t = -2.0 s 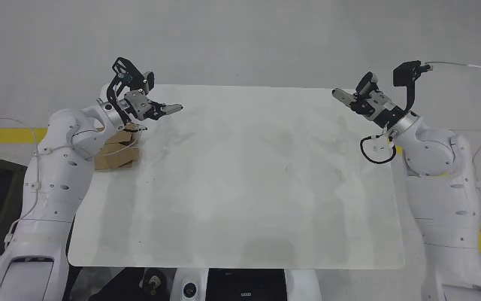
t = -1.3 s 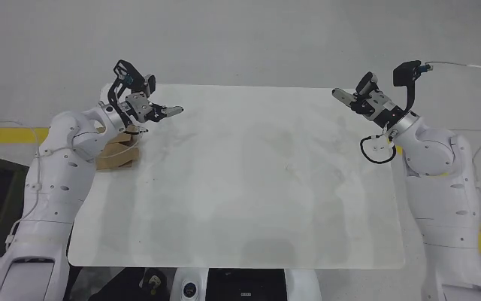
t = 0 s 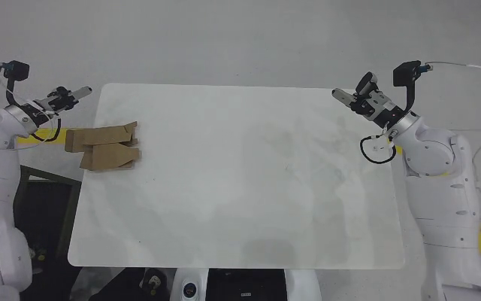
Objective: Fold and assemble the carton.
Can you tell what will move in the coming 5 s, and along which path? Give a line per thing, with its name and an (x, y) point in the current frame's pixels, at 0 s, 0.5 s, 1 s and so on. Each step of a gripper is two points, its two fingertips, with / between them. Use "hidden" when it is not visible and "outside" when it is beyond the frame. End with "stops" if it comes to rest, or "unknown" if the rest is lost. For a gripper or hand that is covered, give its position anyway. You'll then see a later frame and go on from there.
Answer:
brown cardboard carton: (106, 146) (106, 146) (106, 146) (106, 146) (108, 134) (112, 103) (135, 71) (179, 70) (207, 89) (218, 108) (230, 126)
robot's left gripper: (69, 93)/(90, 88) (51, 117)/(77, 106) (46, 138)/(74, 124) (61, 139)/(80, 129) (75, 125)/(75, 124) (63, 71)/(63, 71) (94, 39)/(94, 39) (148, 33)/(148, 33) (188, 56)/(188, 56) (209, 81)/(209, 81) (218, 88)/(218, 88)
robot's right gripper: (332, 93)/(357, 77) (332, 93)/(357, 77) (332, 93)/(357, 77) (332, 93)/(357, 77) (332, 93)/(357, 77) (332, 93)/(357, 77) (332, 93)/(357, 77) (332, 93)/(357, 77) (332, 93)/(357, 77) (310, 112)/(319, 102) (274, 131)/(273, 117)

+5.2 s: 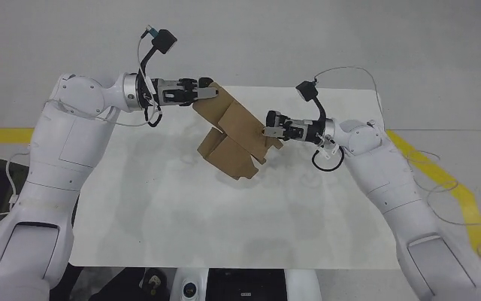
brown cardboard carton: (234, 133) (232, 136) (228, 135) (233, 113) (237, 91) (232, 87) (226, 88) (224, 88) (230, 108) (235, 123) (238, 135)
robot's left gripper: (219, 92)/(219, 92) (216, 96)/(216, 96) (213, 93)/(213, 93) (185, 67)/(190, 73) (193, 87)/(194, 93) (208, 109)/(209, 116) (216, 114)/(218, 115) (216, 113)/(216, 113) (217, 132)/(217, 132) (221, 152)/(221, 152) (223, 158)/(223, 158)
robot's right gripper: (264, 133)/(263, 120) (252, 139)/(251, 130) (248, 138)/(248, 137) (257, 119)/(257, 119) (260, 96)/(260, 96) (253, 95)/(253, 95) (248, 96)/(248, 96) (250, 94)/(247, 96) (271, 104)/(265, 103) (263, 122)/(257, 118) (253, 134)/(250, 124)

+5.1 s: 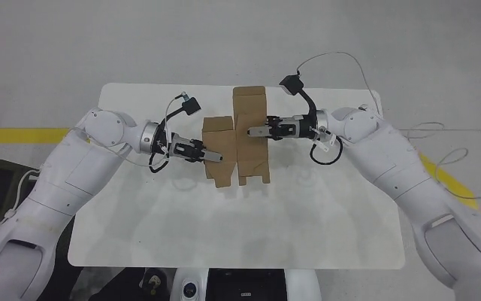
brown cardboard carton: (239, 138) (244, 125) (248, 105) (244, 95) (240, 93) (237, 96) (228, 103) (226, 121) (230, 142) (234, 153) (236, 158)
robot's left gripper: (223, 158)/(223, 159) (220, 150)/(220, 153) (198, 117)/(192, 110) (209, 113)/(209, 102) (215, 112)/(216, 102) (218, 109)/(218, 109) (200, 107)/(200, 107) (201, 129)/(201, 129) (205, 146)/(206, 147) (210, 155)/(210, 155) (214, 162)/(214, 162)
robot's right gripper: (250, 134)/(248, 126) (251, 117)/(251, 116) (262, 92)/(262, 92) (255, 84)/(255, 84) (253, 83)/(253, 83) (253, 82)/(251, 85) (274, 92)/(265, 97) (280, 111)/(272, 113) (283, 122)/(283, 119) (280, 127)/(280, 123) (270, 140)/(267, 135)

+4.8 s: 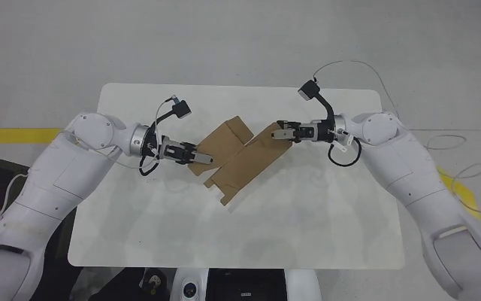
brown cardboard carton: (236, 158) (235, 159) (236, 154) (237, 148) (238, 143) (230, 119) (232, 118) (234, 121) (229, 121) (224, 121) (223, 121)
robot's left gripper: (213, 161)/(213, 161) (214, 161)/(214, 161) (213, 159)/(213, 159) (212, 158)/(212, 158) (203, 137)/(202, 140) (198, 121)/(196, 121) (197, 113)/(193, 107) (195, 109)/(183, 100) (202, 112)/(192, 100) (200, 113)/(195, 102) (204, 114)/(203, 108)
robot's right gripper: (274, 136)/(272, 131) (266, 148)/(262, 143) (264, 151)/(262, 147) (258, 151)/(258, 151) (264, 141)/(264, 141) (255, 123)/(255, 123) (254, 124)/(254, 124) (254, 127)/(254, 127) (249, 128)/(249, 128) stops

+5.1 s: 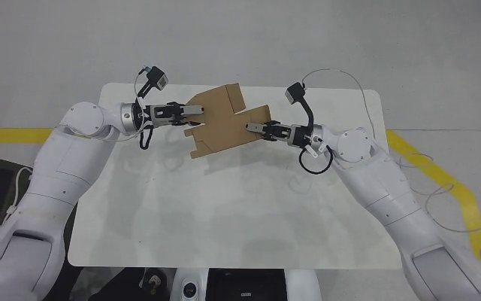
brown cardboard carton: (223, 120) (223, 122) (224, 123) (225, 124) (226, 123) (227, 123) (228, 122) (229, 121) (222, 123) (212, 128) (222, 138)
robot's left gripper: (204, 114)/(203, 109) (202, 111)/(202, 109) (202, 111)/(202, 111) (200, 111)/(200, 111) (202, 111)/(202, 111) (202, 111)/(202, 111) (199, 110)/(199, 107) (198, 110)/(197, 107) (200, 110)/(200, 110) (201, 116)/(201, 116) (208, 126)/(208, 126)
robot's right gripper: (246, 126)/(246, 126) (245, 128)/(245, 128) (247, 128)/(248, 128) (272, 122)/(272, 121) (255, 131)/(255, 129) (252, 128)/(252, 128) (254, 128)/(254, 128) (255, 127)/(255, 127) (254, 128)/(254, 127) (277, 117)/(274, 111) (260, 127)/(247, 123)

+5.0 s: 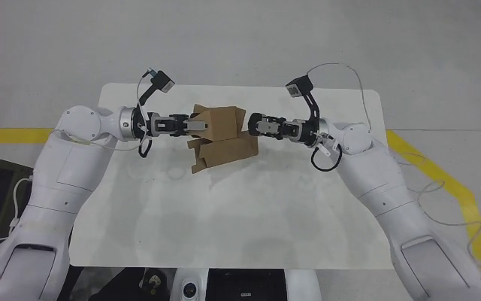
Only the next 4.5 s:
robot's left gripper: (208, 126)/(208, 126) (208, 129)/(208, 129) (206, 128)/(206, 128) (207, 130)/(207, 130) (210, 134)/(210, 134) (209, 133)/(207, 134) (203, 131)/(192, 131) (205, 129)/(189, 128) (211, 128)/(202, 134) (211, 124)/(204, 134)
robot's right gripper: (260, 127)/(247, 123) (249, 125)/(239, 124) (237, 127)/(229, 129) (235, 127)/(231, 128) (231, 129)/(229, 130) (232, 131)/(231, 131) (231, 130)/(231, 130) (225, 128)/(225, 128) stops

